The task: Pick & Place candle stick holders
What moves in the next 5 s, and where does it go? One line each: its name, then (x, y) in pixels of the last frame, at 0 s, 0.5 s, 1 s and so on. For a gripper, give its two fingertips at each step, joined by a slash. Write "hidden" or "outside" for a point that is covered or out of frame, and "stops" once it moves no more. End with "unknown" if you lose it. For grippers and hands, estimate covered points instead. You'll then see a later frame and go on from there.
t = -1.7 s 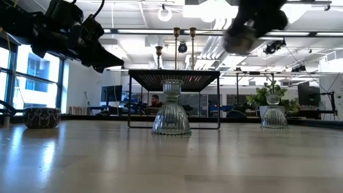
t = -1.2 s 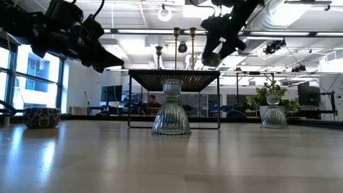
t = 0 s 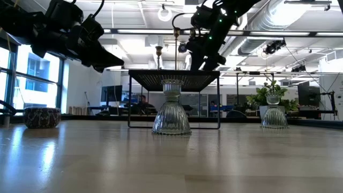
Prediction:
robot's left gripper: (123, 63)/(123, 62) (123, 63)/(123, 62) (123, 63)/(123, 62) (123, 63)/(123, 62) (123, 63)/(123, 62) (123, 63)/(123, 62) (122, 66)/(121, 65) (116, 78)/(115, 78) (75, 69)/(75, 69) (49, 82)/(49, 78) (48, 91)/(45, 87)
robot's right gripper: (191, 75)/(200, 77) (190, 78)/(200, 80) (190, 78)/(199, 79) (189, 77)/(198, 79) (190, 78)/(199, 80) (190, 78)/(201, 79) (197, 51)/(206, 55) (221, 49)/(221, 49) (231, 34)/(231, 34) stops

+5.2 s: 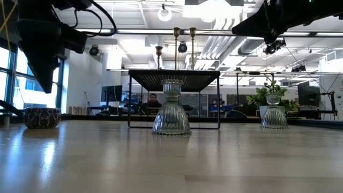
dark patterned candle tin: (42, 117) (42, 118) (42, 118) (43, 118) (43, 118) (58, 100) (96, 55) hidden hidden hidden hidden
robot's left gripper: (49, 91)/(47, 86) (47, 94)/(42, 91) (41, 108)/(35, 110) (49, 108)/(44, 110) (48, 116)/(39, 121) (43, 117)/(34, 120) (83, 61)/(79, 54) (148, 56)/(153, 51) (165, 74)/(172, 72) (169, 77)/(177, 76) (169, 77)/(177, 76)

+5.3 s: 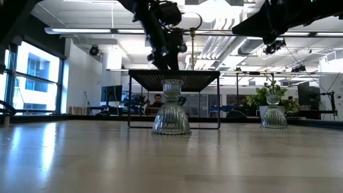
robot's left gripper: (169, 76)/(176, 75) (160, 64)/(162, 64) (163, 79)/(163, 79) (164, 77)/(164, 77) (173, 73)/(173, 73) (172, 54)/(172, 54) (141, 40)/(141, 40) (119, 46)/(119, 46) (118, 50)/(118, 50) stops
robot's right gripper: (231, 32)/(231, 32) (231, 32)/(231, 33) (232, 32)/(232, 32) (232, 32)/(232, 32) (232, 32)/(232, 32) (231, 33)/(231, 33) (229, 33)/(229, 33) (274, 16)/(274, 16) outside outside outside

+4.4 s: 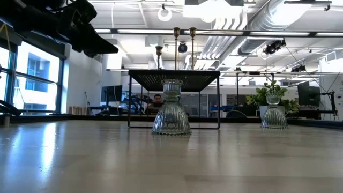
red patterned candle tin: hidden hidden hidden hidden (249, 46) (136, 87) (118, 108) (116, 120) (113, 122) stops
robot's left gripper: (117, 50)/(117, 50) (117, 51)/(117, 51) (117, 51)/(117, 51) (117, 52)/(117, 52) (113, 65)/(113, 65) (113, 67)/(113, 67) (111, 70)/(111, 70) (111, 70)/(111, 70) (108, 76)/(108, 76) (105, 80)/(105, 80) (95, 69)/(95, 69)
robot's right gripper: outside outside outside outside (262, 54)/(248, 73) (122, 99)/(125, 99) (123, 117)/(120, 111) (122, 134)/(120, 124) (108, 113)/(110, 105) (175, 27)/(169, 30) (218, 23)/(217, 25)

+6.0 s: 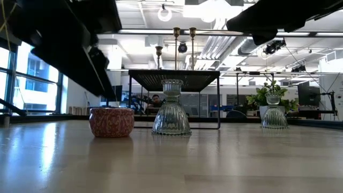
red patterned candle tin: (111, 122) (111, 122) (111, 122) (114, 93) (121, 69) (137, 66) (151, 64) (155, 67) hidden hidden hidden
robot's left gripper: (112, 101)/(98, 98) (119, 109)/(110, 107) (118, 125)/(109, 131) (120, 124)/(112, 126) (136, 40)/(134, 28) (149, 49)/(155, 45) (151, 70)/(158, 69) (153, 72)/(161, 70) (153, 76)/(161, 75) (154, 79)/(162, 77) (153, 79)/(161, 78)

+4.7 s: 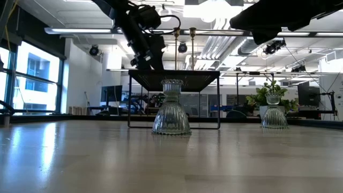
ribbed glass candlestick holder: (171, 108) (171, 108) (171, 108) (171, 108) (171, 108) (171, 108) (171, 108) (170, 108) (181, 62) (191, 41) (196, 55)
robot's left gripper: (154, 79)/(162, 77) (154, 79)/(162, 77) (153, 75)/(161, 73) (152, 54)/(155, 53) (123, 47)/(123, 46) (111, 44)/(111, 43) (109, 45)/(109, 45) stops
robot's right gripper: (231, 23)/(231, 23) (231, 23)/(231, 23) (231, 23)/(231, 23) (231, 23)/(231, 23) (233, 21)/(233, 22) (218, 66)/(217, 70) (171, 89)/(185, 95) (154, 97)/(167, 102) (152, 62)/(157, 68) (190, 24)/(194, 28) (190, 46)/(194, 48)

